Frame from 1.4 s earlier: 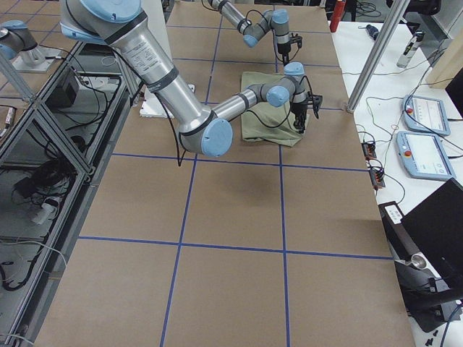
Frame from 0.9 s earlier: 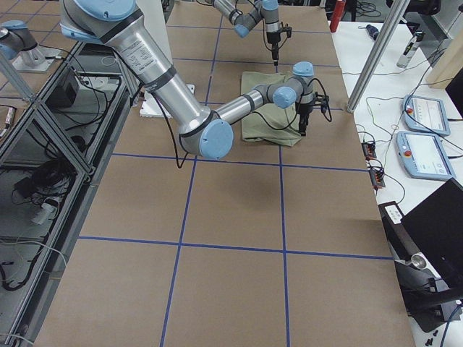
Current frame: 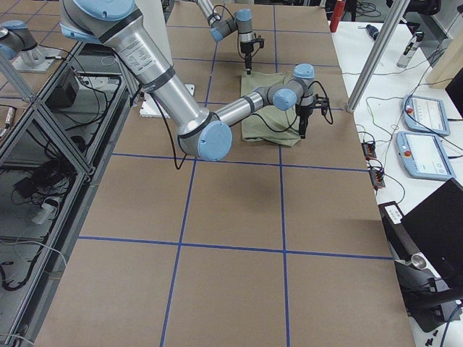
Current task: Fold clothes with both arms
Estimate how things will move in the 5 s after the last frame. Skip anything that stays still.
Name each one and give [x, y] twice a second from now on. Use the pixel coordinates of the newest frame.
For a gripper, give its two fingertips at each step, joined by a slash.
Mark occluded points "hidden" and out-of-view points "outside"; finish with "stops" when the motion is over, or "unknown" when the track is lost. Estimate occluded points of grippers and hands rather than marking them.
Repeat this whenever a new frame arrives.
olive green shirt: [272, 108] [272, 105] [271, 101] [273, 96] [279, 85] [287, 81] stops
robot's left gripper: [250, 71]/[249, 75] [246, 76]/[245, 80] [246, 77]/[246, 77] [268, 60]/[268, 60] [298, 57]/[298, 57] [313, 49]/[313, 51] [311, 41]/[308, 48] stops
robot's right gripper: [305, 126]/[303, 138] [305, 126]/[303, 138] [305, 127]/[303, 139] [305, 127]/[302, 140] [305, 125]/[302, 138] [305, 120]/[303, 133] [303, 101]/[301, 114] [294, 96]/[293, 107] [289, 96]/[288, 106] [288, 97]/[287, 106] [288, 100]/[288, 105]

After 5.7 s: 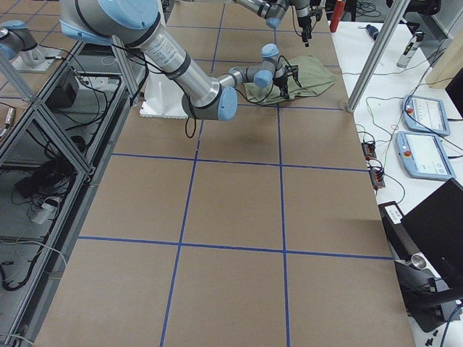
olive green shirt: [288, 81] [283, 86] [275, 94] [266, 103] stops
robot's right gripper: [287, 99]/[287, 99] [267, 103]/[267, 103] [247, 113]/[246, 113] [243, 120]/[243, 122] [244, 106]/[243, 116] [236, 102]/[237, 113] [232, 108]/[235, 118] [229, 111]/[233, 120] [229, 118]/[233, 126] [228, 127]/[232, 134] [239, 111]/[242, 121]

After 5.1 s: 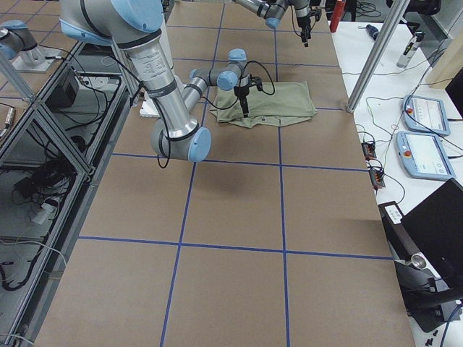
robot's left gripper: [309, 40]/[306, 48] [309, 40]/[306, 48] [309, 40]/[306, 48] [309, 41]/[306, 48] [309, 40]/[306, 48] [308, 41]/[305, 48] [286, 45]/[285, 49] [246, 57]/[247, 58] [224, 78]/[229, 79] [222, 84]/[227, 86] [222, 85]/[227, 86]
robot's right gripper: [243, 108]/[246, 118] [247, 108]/[249, 115] [247, 112]/[248, 114] [251, 114]/[251, 114] [247, 126]/[247, 127] [251, 120]/[253, 127] [255, 107]/[253, 121] [243, 105]/[237, 120] [239, 103]/[232, 118] stops

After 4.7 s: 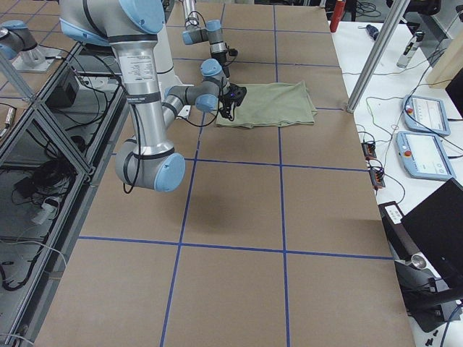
olive green shirt: [265, 105] [265, 105] [265, 105] [265, 105] [265, 105] [265, 105] [265, 105] [265, 105] [265, 104] [264, 103] [253, 100]
robot's left gripper: [222, 85]/[227, 86] [221, 86]/[225, 87] [219, 86]/[223, 88] [220, 88]/[221, 88] [220, 86]/[220, 86] [219, 86]/[220, 86] [219, 85]/[220, 85] [219, 85]/[220, 85] [219, 85]/[220, 85] [219, 83]/[219, 83] [211, 69]/[211, 69]
robot's right gripper: [239, 104]/[231, 118] [238, 104]/[231, 118] [238, 104]/[230, 118] [235, 105]/[227, 119] [228, 107]/[217, 119] [226, 111]/[214, 121] [226, 111]/[215, 121] [227, 113]/[219, 120] [225, 115]/[221, 117] [224, 113]/[224, 114] [217, 97]/[216, 98]

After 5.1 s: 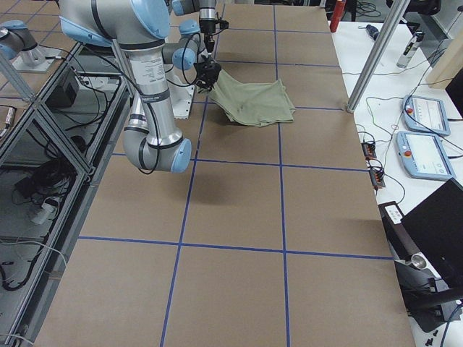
olive green shirt: [250, 99] [254, 101] [258, 102] [261, 103] stops
robot's left gripper: [209, 63]/[209, 63] [222, 60]/[223, 61] [254, 72]/[254, 72] [270, 77]/[270, 77] [273, 79]/[273, 80] [281, 67]/[282, 72] [283, 60]/[284, 67] [284, 60]/[284, 67] [283, 60]/[284, 66] [283, 60]/[283, 66] [280, 64]/[280, 70]
robot's right gripper: [214, 92]/[213, 93] [226, 91]/[225, 91] [257, 97]/[257, 98] [274, 107]/[273, 108] [277, 111]/[276, 112] [288, 104]/[280, 113] [272, 94]/[265, 105] [251, 101]/[248, 110] [265, 107]/[262, 115] [291, 122]/[288, 130] [304, 121]/[303, 130]

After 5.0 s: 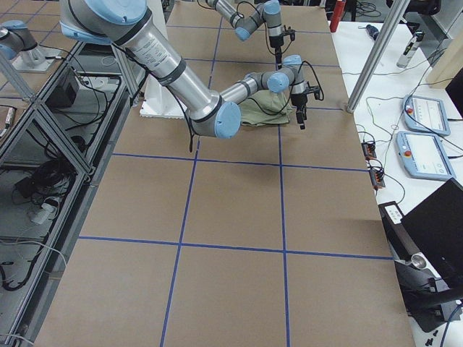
robot's left gripper: [280, 64]/[279, 70] [264, 80]/[264, 87] [267, 84]/[268, 92] [285, 76]/[288, 84] [296, 66]/[299, 75] [301, 50]/[301, 58] [301, 14]/[297, 22] outside outside outside outside
robot's right gripper: [304, 121]/[303, 130] [306, 116]/[305, 125] [306, 115]/[305, 125] [306, 116]/[305, 126] [305, 117]/[304, 127] [310, 124]/[311, 136] [316, 153]/[323, 169] [288, 192]/[294, 215] [255, 213]/[258, 237] stops

